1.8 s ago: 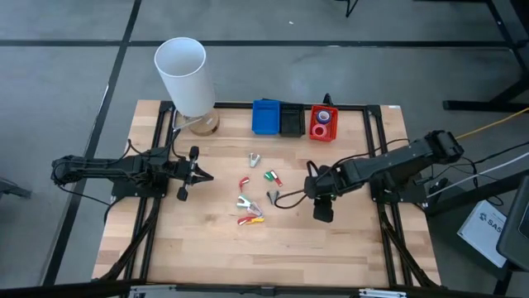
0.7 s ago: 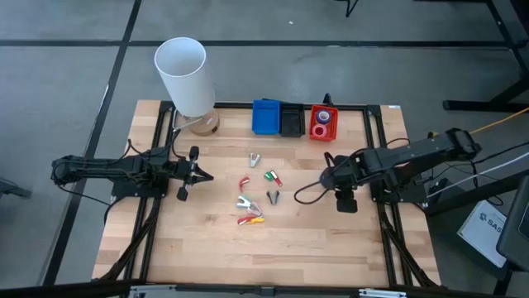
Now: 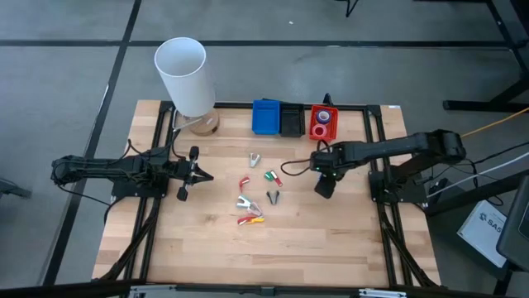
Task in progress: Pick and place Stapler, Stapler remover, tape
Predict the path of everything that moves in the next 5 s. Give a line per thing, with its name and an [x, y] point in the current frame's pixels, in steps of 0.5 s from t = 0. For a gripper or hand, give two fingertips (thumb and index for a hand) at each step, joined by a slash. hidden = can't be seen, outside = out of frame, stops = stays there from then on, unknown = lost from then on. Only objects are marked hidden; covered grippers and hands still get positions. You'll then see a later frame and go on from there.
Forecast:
right gripper: [331, 161]/[328, 174] [327, 163]/[323, 175] [326, 164]/[321, 176] [324, 154]/[320, 166] [323, 137]/[318, 149] [321, 119]/[317, 132] [321, 114]/[317, 126] [322, 116]/[317, 128] [323, 115]/[317, 129] [319, 117]/[313, 136] [308, 131]/[304, 150]
human hand: outside outside outside outside outside [312, 296]/[321, 286] [312, 296]/[321, 283] [312, 296]/[322, 277] [309, 295]/[317, 272] [305, 294]/[308, 269] outside

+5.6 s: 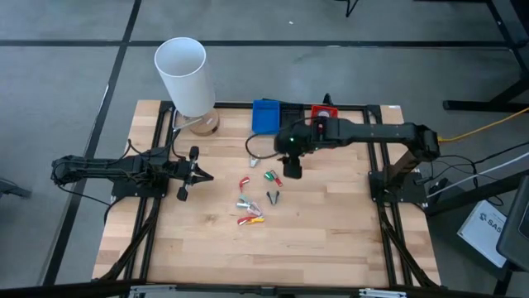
right gripper: [293, 148]/[293, 166] [287, 157]/[293, 174] [284, 164]/[293, 179] [280, 176]/[292, 189] [276, 187]/[289, 198] [275, 191]/[290, 200] [276, 192]/[291, 199] [275, 188]/[287, 198] [276, 185]/[286, 195] [277, 181]/[284, 191] [275, 178]/[282, 189]

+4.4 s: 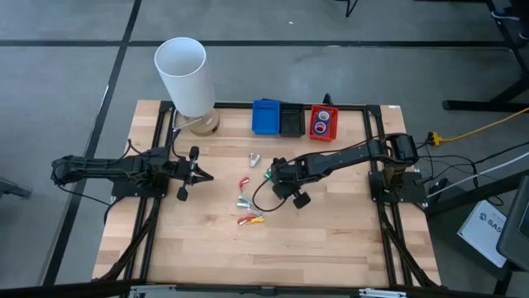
right gripper: [277, 182]/[284, 192] [276, 179]/[282, 189] [274, 175]/[280, 187] [274, 176]/[284, 190] [275, 180]/[286, 193] [275, 182]/[285, 194] [274, 181]/[282, 191] [272, 181]/[279, 189] [271, 180]/[276, 187] [269, 179]/[274, 185] [263, 172]/[268, 179]

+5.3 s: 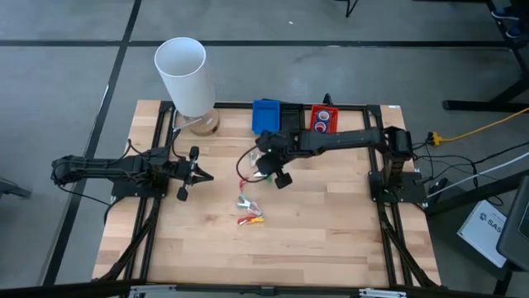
black staple remover: [260, 173] [272, 148] [284, 122] [291, 112] [293, 116] [293, 118] [293, 118] hidden hidden [293, 118] [293, 118]
right gripper: [260, 168]/[264, 175] [273, 142]/[277, 150] [286, 116]/[289, 125] [293, 106]/[295, 115] [292, 106]/[295, 119] [292, 105]/[295, 120] [290, 103]/[293, 118] [277, 112]/[279, 128] [262, 138]/[264, 152] [254, 169]/[257, 183] [254, 201]/[262, 217]
human hand: outside outside [326, 287]/[335, 259] [323, 276]/[332, 250] [322, 273]/[330, 247] [321, 273]/[330, 248] [320, 283]/[328, 257] outside outside outside outside

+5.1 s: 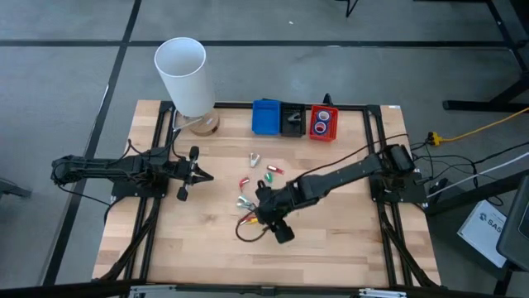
right gripper: [255, 207]/[264, 223] [257, 204]/[259, 220] [258, 201]/[254, 217] [258, 202]/[254, 215] [257, 203]/[254, 212] [257, 201]/[255, 207] [258, 186]/[255, 193] [262, 165]/[259, 172] [272, 146]/[269, 153] [283, 132]/[281, 139] [295, 118]/[293, 125]

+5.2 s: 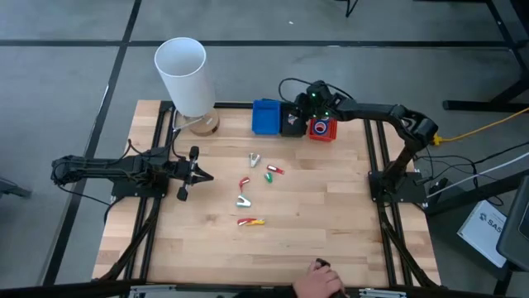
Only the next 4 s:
right gripper: [300, 113]/[298, 119] [296, 111]/[294, 121] [293, 110]/[291, 123] [284, 114]/[284, 128] [275, 119]/[277, 135] [259, 143]/[266, 155] [256, 154]/[264, 164] stops
human hand: [335, 296]/[343, 286] [334, 295]/[338, 281] [333, 293]/[333, 276] outside outside outside outside outside outside

